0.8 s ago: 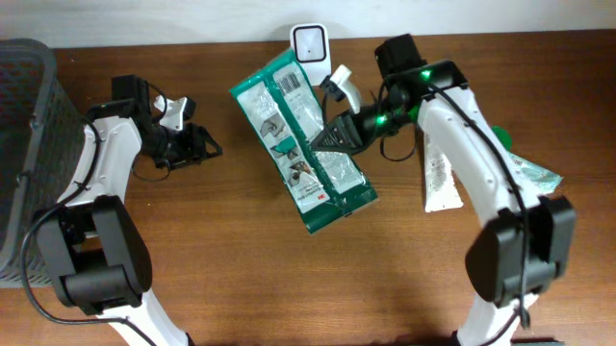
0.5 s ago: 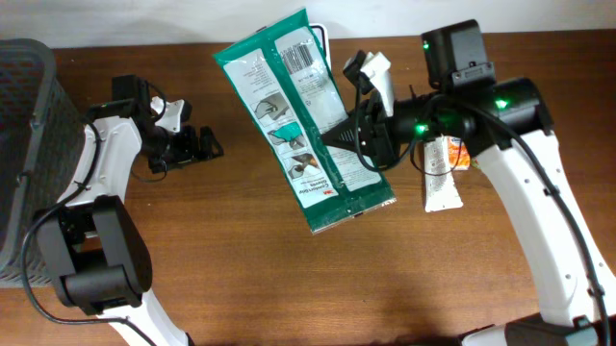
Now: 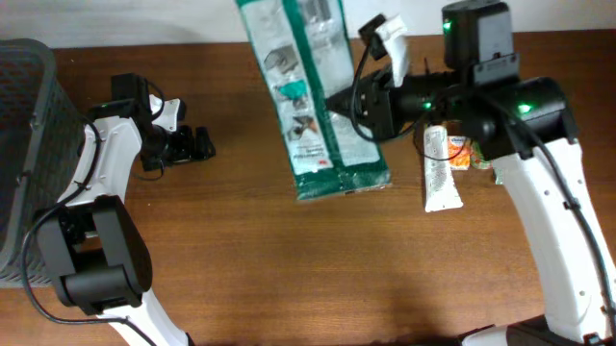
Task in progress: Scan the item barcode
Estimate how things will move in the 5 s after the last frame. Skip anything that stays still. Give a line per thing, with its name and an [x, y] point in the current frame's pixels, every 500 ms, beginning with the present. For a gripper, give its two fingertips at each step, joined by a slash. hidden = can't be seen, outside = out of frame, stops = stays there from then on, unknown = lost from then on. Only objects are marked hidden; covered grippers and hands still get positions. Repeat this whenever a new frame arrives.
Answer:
green 3M glove package: [316, 89] hidden [350, 45] [354, 51] [381, 53] [472, 100] [476, 132] [480, 163] stops
robot's right gripper: [331, 102]/[331, 101] [356, 34]/[356, 34] [352, 55]/[352, 55] [357, 63]/[357, 63] [373, 27]/[373, 27] [489, 110]/[489, 110] [482, 136]/[484, 136] [463, 121]/[508, 116] [490, 98]/[554, 101] [512, 65]/[581, 71] [444, 168]/[501, 160]

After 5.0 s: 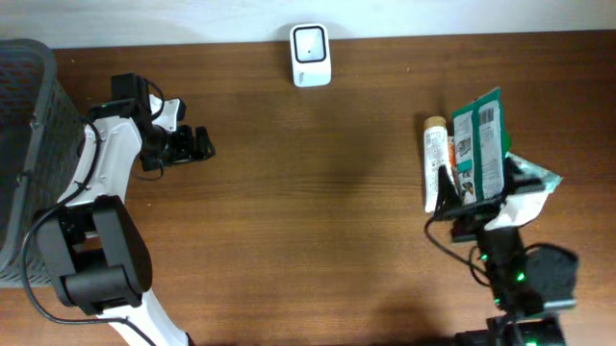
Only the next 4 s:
robot's left gripper: [176, 156]/[213, 150] [176, 156]/[213, 150] [176, 156]/[213, 150] [168, 145]/[207, 140] [141, 159]/[197, 169] [164, 209]/[216, 222] stops
robot's right gripper: [444, 168]/[501, 160] [425, 207]/[475, 200] [423, 212]/[472, 206] stops

